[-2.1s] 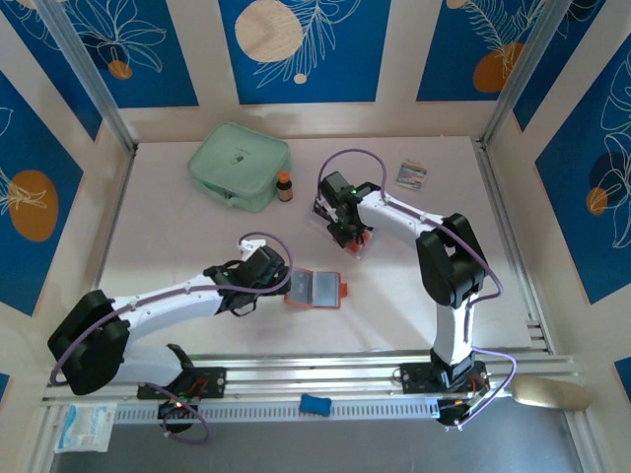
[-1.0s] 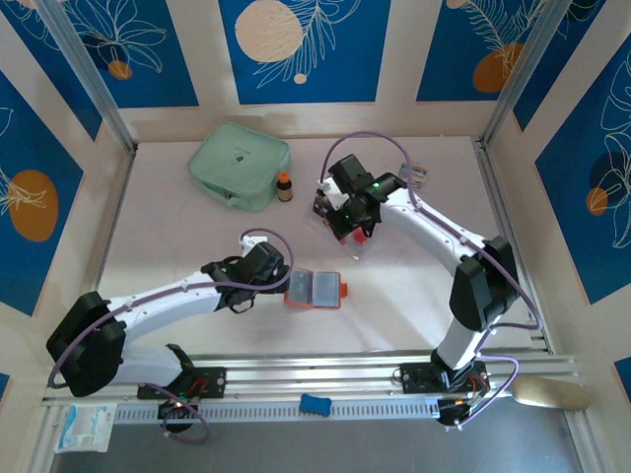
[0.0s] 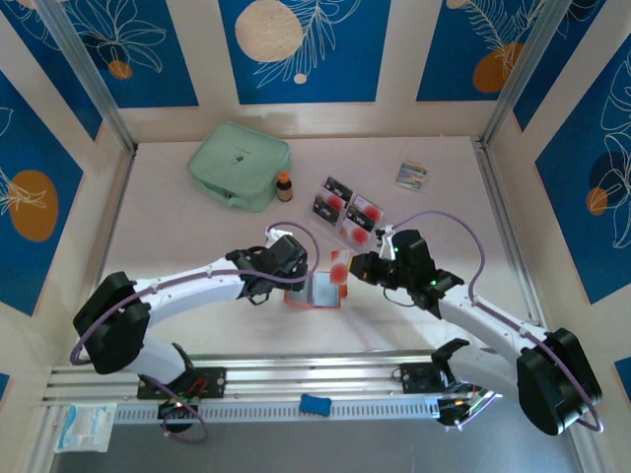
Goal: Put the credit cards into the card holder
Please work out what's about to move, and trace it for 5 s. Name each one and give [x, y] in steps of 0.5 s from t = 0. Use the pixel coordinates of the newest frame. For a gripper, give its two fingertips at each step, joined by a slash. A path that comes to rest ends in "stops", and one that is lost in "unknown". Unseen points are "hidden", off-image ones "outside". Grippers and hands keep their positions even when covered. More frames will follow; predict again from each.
red and white credit card: [339, 267] [332, 273] [326, 276] [320, 281] [317, 280] [316, 282] [315, 284] [316, 285] [317, 287] [316, 287] [311, 289]
robot's left gripper: [261, 265]/[296, 272] [260, 271]/[294, 279] [254, 277]/[288, 286] [251, 282]/[285, 290] stops
robot's right gripper: [349, 264]/[349, 264] [340, 270]/[341, 271] [335, 273]/[335, 273] [330, 277]/[331, 277] [326, 275]/[326, 276] [325, 277]/[325, 277] [323, 280]/[324, 280] [324, 282]/[325, 282] stops

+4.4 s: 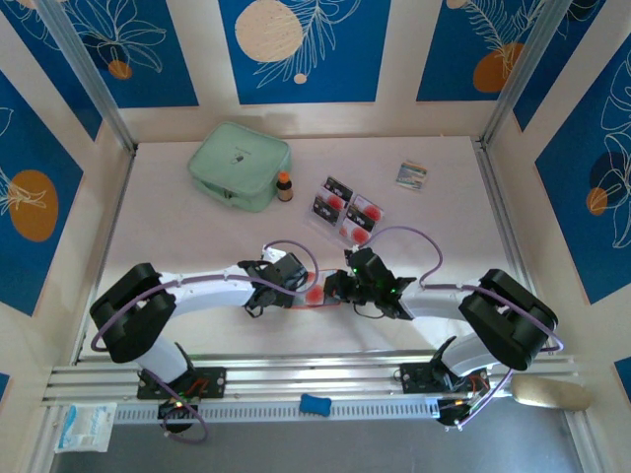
red and white credit card: [317, 287] [312, 288] [307, 290] [302, 291] [298, 292] [295, 292] [294, 292] [294, 292] [292, 292] stops
robot's left gripper: [248, 283]/[282, 291] [248, 283]/[282, 291] [248, 283]/[282, 291] [242, 279]/[278, 284] [231, 288]/[267, 290] [232, 290]/[267, 293] [232, 290]/[267, 293] [232, 289]/[267, 291] [232, 290]/[267, 293] [232, 290]/[267, 293] [223, 289]/[259, 290]
robot's right gripper: [326, 285]/[326, 285] [323, 286]/[324, 286] [317, 287]/[317, 287] [308, 289]/[315, 290] [306, 283]/[307, 283] [300, 289]/[301, 289] [295, 289]/[296, 289] [304, 285]/[304, 285] stops

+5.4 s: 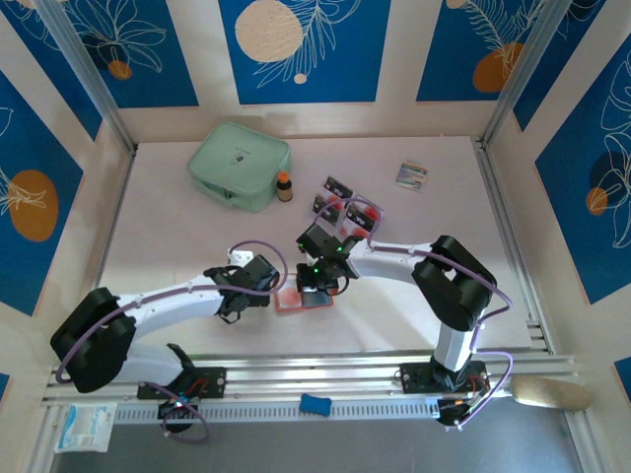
robot's left gripper: [221, 288]/[257, 289] [223, 287]/[259, 287] [249, 273]/[285, 273] [267, 280]/[303, 282] [266, 282]/[301, 285] [265, 283]/[300, 286] [261, 286]/[295, 290] [261, 287]/[295, 290] [255, 283]/[290, 285] [231, 282]/[268, 281] [224, 283]/[260, 279]
robot's right gripper: [303, 289]/[303, 288] [301, 291]/[302, 291] [319, 268]/[320, 268] [322, 272]/[323, 272] [318, 277]/[318, 277] [315, 279]/[316, 279] [315, 279]/[319, 279] [312, 281]/[318, 282] [304, 281]/[309, 282] [279, 277]/[293, 279] [266, 278]/[284, 281]

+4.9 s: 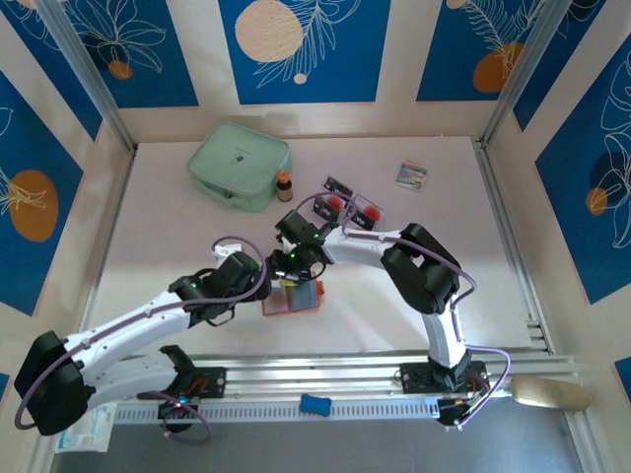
orange card holder: [291, 296] [301, 294] [305, 294] [305, 294] [305, 294] [305, 294] [305, 294] [305, 293] [305, 291] stops
red and white credit card: [276, 297] [287, 290] [291, 287] stops
robot's left gripper: [225, 283]/[261, 279] [225, 286]/[261, 282] [234, 279]/[270, 273] [236, 284]/[270, 275] [238, 283]/[273, 274] [242, 273]/[277, 266] [237, 265]/[272, 257] [230, 256]/[265, 247] [228, 260]/[263, 251] [230, 260]/[265, 252] [233, 261]/[268, 255]
robot's right gripper: [267, 279]/[282, 282] [269, 244]/[299, 255] [288, 209]/[318, 232] [301, 169]/[327, 201] [294, 177]/[319, 207] [319, 240]/[348, 257] [295, 286]/[318, 288] [282, 322]/[304, 319] [288, 308]/[310, 305] [313, 248]/[331, 247] [344, 236]/[358, 232]

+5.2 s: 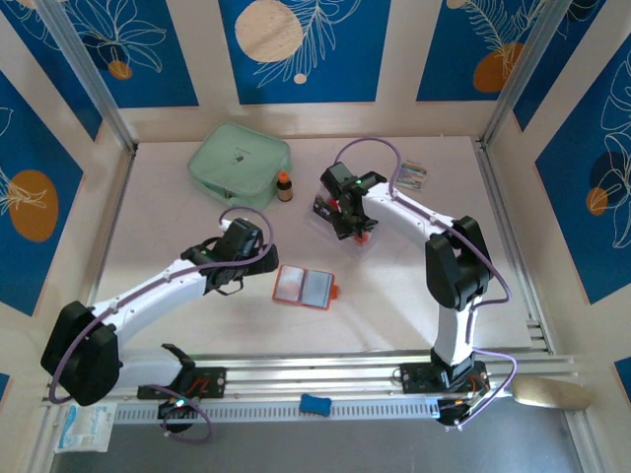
red and white credit card: [355, 234] [355, 234] [355, 234] [351, 233] [340, 235] [328, 237] [319, 265] [318, 270] [315, 271] [311, 271] [309, 273]
robot's left gripper: [233, 262]/[268, 256] [235, 264]/[270, 258] [235, 264]/[270, 258] [236, 264]/[270, 259] [237, 269]/[271, 265] [233, 278]/[267, 276] [237, 284]/[271, 284] [232, 292]/[267, 292] [245, 280]/[280, 279] [245, 292]/[280, 292] [243, 294]/[278, 294]
robot's right gripper: [347, 233]/[360, 228] [352, 230]/[364, 225] [354, 230]/[361, 227] [353, 228]/[354, 227] [349, 224]/[350, 224] [334, 233]/[334, 233] [326, 261]/[327, 261] [326, 267]/[326, 267] [326, 270]/[326, 270] [318, 268]/[319, 268] [317, 271]/[317, 271]

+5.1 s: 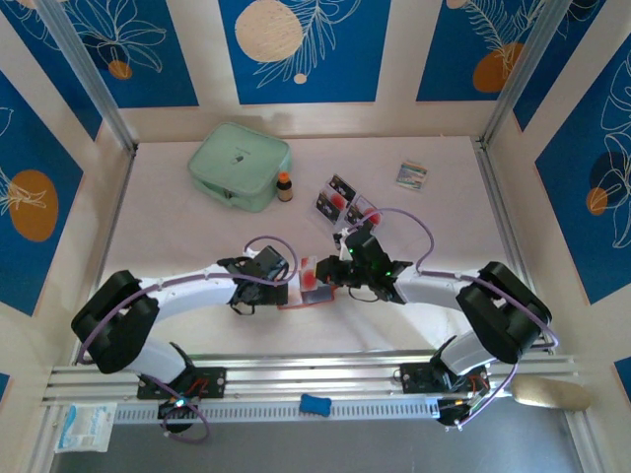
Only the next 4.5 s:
red and white credit card: [309, 273] [308, 277] [307, 281] [308, 283] [309, 285] [304, 286] [296, 287] [295, 287] stops
robot's left gripper: [243, 294]/[278, 294] [243, 294]/[278, 294] [243, 294]/[278, 294] [243, 294]/[278, 294] [243, 294]/[278, 294] [243, 294]/[278, 294] [239, 289]/[274, 288] [230, 293]/[265, 292] stops
robot's right gripper: [316, 271]/[317, 271] [315, 274]/[315, 274] [313, 279]/[314, 279] [313, 282]/[314, 282] [314, 284]/[315, 284] [307, 286]/[308, 286] [303, 286]/[314, 287] [306, 285]/[309, 284] [296, 288]/[298, 288] [300, 280]/[301, 280]

